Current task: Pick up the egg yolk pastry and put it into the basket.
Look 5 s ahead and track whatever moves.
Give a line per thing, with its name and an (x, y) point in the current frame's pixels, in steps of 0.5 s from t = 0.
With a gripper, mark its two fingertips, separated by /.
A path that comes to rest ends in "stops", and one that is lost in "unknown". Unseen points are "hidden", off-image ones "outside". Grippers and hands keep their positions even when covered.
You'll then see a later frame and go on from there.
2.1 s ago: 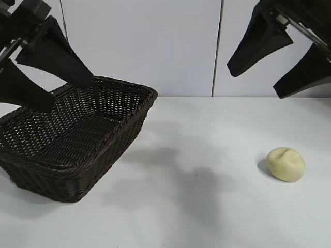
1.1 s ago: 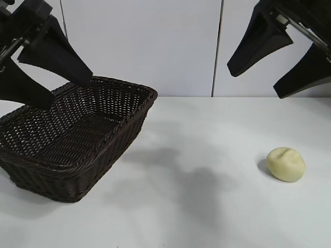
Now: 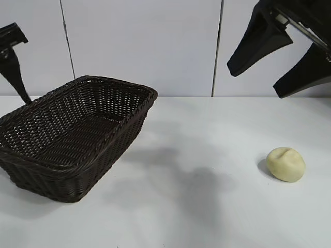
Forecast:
dark brown wicker basket: (74, 136) (74, 136) (74, 136) (74, 136) (80, 133) (85, 130) (100, 119) (123, 115) (129, 124) (131, 136) (133, 148)
left gripper: (30, 104)/(0, 121) (20, 127)/(0, 143) (26, 132)/(0, 149) (36, 157)/(0, 170) (30, 150)/(3, 161) (24, 143)/(7, 151) (31, 127)/(19, 133) (50, 111)/(38, 116) (60, 117)/(47, 120) (67, 127)/(54, 130) (75, 138)/(61, 139)

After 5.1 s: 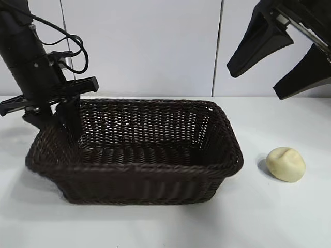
left gripper: (77, 141)/(63, 142) (71, 113)/(23, 120) (46, 91)/(0, 98) outside outside outside outside outside outside outside outside
right gripper: (233, 76)/(280, 99) (233, 76)/(280, 99) (233, 76)/(280, 99) (233, 77)/(280, 99) (233, 77)/(280, 99) (233, 77)/(280, 99) (233, 77)/(280, 99) (233, 76)/(280, 98) (232, 73)/(279, 94) (271, 75)/(324, 89) (289, 97)/(330, 110)

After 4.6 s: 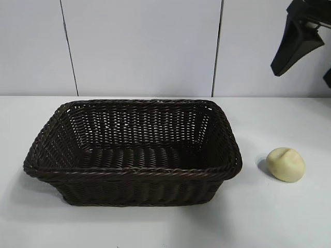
pale yellow egg yolk pastry: (285, 164) (285, 164) (285, 164) (286, 152) (288, 131) (293, 66) (213, 55) (142, 75) (140, 133) (139, 150) (139, 157)
right gripper: (276, 75)/(330, 88) (287, 101)/(330, 115) (272, 142)/(318, 156) (274, 149)/(305, 157) (287, 132)/(299, 129) (292, 67)/(304, 65) (213, 56)/(224, 54) (143, 78)/(154, 76) (141, 136)/(153, 131) (128, 132)/(156, 136) (118, 115)/(164, 129)

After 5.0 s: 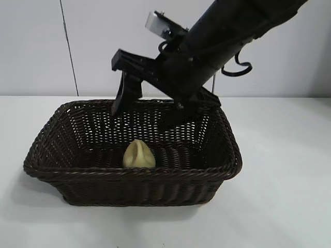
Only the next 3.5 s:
right gripper: (114, 117)/(159, 132) (171, 94)/(218, 100) (228, 71)/(277, 69) (312, 64)/(323, 62) outside outside outside outside

